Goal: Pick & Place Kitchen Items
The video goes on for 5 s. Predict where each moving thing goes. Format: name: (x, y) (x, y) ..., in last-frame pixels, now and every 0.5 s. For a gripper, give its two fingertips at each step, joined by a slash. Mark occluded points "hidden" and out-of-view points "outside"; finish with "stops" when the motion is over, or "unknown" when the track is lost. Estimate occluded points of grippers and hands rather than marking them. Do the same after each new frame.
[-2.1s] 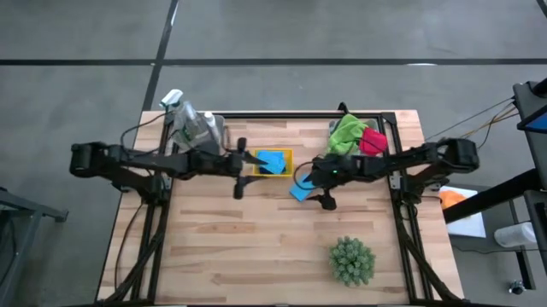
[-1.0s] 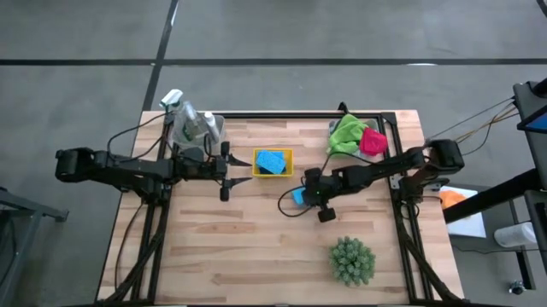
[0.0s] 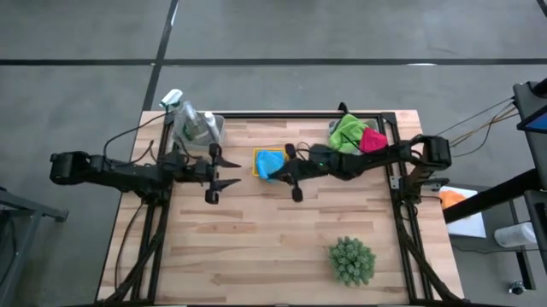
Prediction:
blue sponge: (269, 169) (269, 160) (271, 160) (269, 160) (268, 159) (272, 160) (269, 166) (263, 173) (264, 175) (266, 176) (267, 180)
robot's right gripper: (269, 178)/(269, 178) (269, 166)/(269, 166) (270, 164)/(270, 164) (269, 171)/(271, 157) (265, 179)/(266, 161) (269, 177)/(271, 160) (275, 162)/(278, 146) (267, 192)/(265, 174) (269, 192)/(266, 174) (274, 196)/(270, 178) (276, 185)/(274, 168)

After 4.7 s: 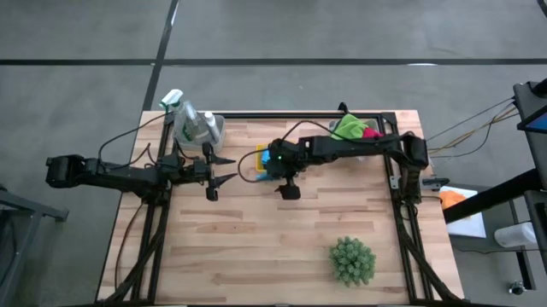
blue sponge: (268, 177) (267, 183) (266, 190) (265, 194) (265, 194) (265, 194) (264, 195) (260, 206) (259, 214) (275, 200) (304, 187)
robot's right gripper: (275, 192)/(272, 175) (278, 177)/(277, 160) (279, 165)/(280, 148) (273, 202)/(270, 185) (272, 204)/(272, 186) (274, 209)/(274, 191) (275, 205)/(275, 195) (274, 208)/(274, 208) (265, 225)/(265, 225) (267, 189)/(267, 189) (289, 180)/(289, 180)

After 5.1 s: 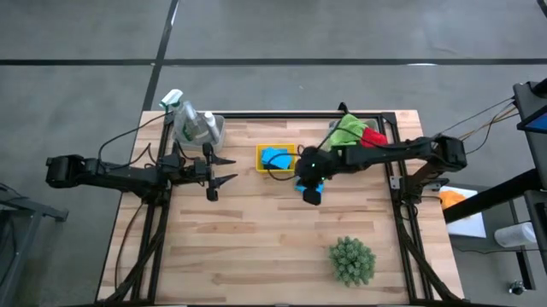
blue sponge: (309, 184) (309, 185) (309, 186) (309, 185) (309, 184) (303, 179) (290, 169) (276, 158) stops
robot's right gripper: (295, 184)/(295, 184) (305, 188)/(305, 188) (306, 189)/(306, 189) (309, 188)/(310, 183) (305, 195)/(307, 183) (305, 193)/(305, 193) (282, 203)/(282, 203) (278, 166)/(278, 166) (274, 164)/(274, 156) (271, 165)/(271, 147) (258, 186)/(256, 166)

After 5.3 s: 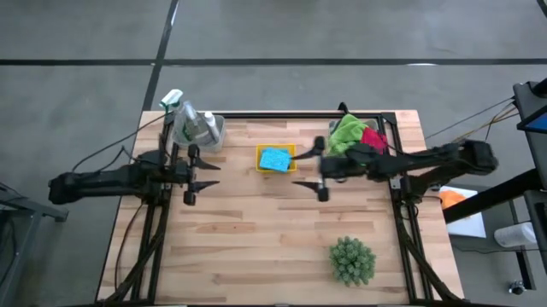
robot's right gripper: (289, 181)/(288, 160) (329, 184)/(328, 164) (333, 188)/(332, 169) (350, 193)/(347, 174) (347, 192)/(345, 173) (342, 191)/(341, 173) stops

